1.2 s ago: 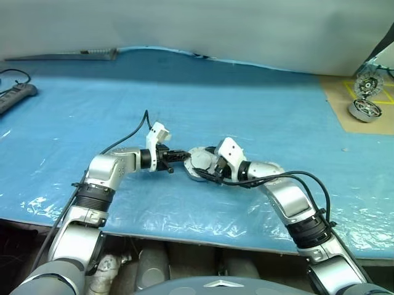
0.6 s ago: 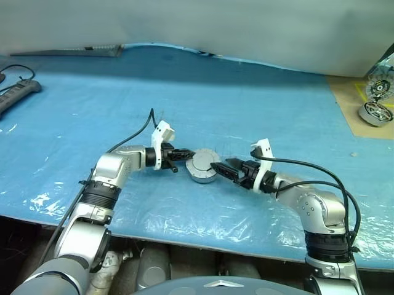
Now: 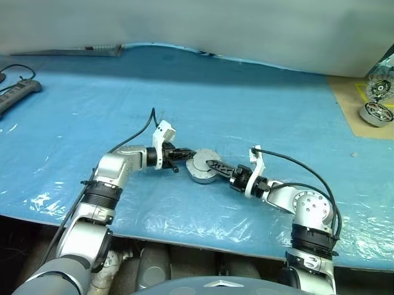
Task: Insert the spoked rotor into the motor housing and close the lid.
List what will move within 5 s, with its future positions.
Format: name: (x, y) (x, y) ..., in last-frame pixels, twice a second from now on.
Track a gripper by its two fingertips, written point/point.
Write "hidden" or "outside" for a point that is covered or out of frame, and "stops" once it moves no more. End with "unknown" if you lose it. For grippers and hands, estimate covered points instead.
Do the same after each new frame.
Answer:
silver motor housing with lid: (204, 166) (201, 165) (199, 164) (198, 149) (194, 131) (188, 129) (187, 130) (186, 130) (184, 121) (183, 115) (179, 122)
left gripper: (196, 152)/(192, 157) (196, 148)/(192, 153) (195, 143)/(192, 147) (188, 133)/(186, 138) (183, 126)/(180, 135) (184, 123)/(182, 137) (183, 122)/(182, 136) (183, 121)/(182, 135) (182, 112)/(181, 125) (183, 106)/(182, 119) (183, 115)/(182, 126)
right gripper: (206, 162)/(210, 171) (209, 162)/(210, 171) (210, 162)/(210, 170) (209, 148)/(210, 156) (205, 129)/(206, 137) (200, 129)/(201, 136) (200, 132)/(201, 138) (199, 135)/(201, 140) (204, 147)/(215, 144) (211, 153)/(232, 143) (210, 155)/(231, 145)

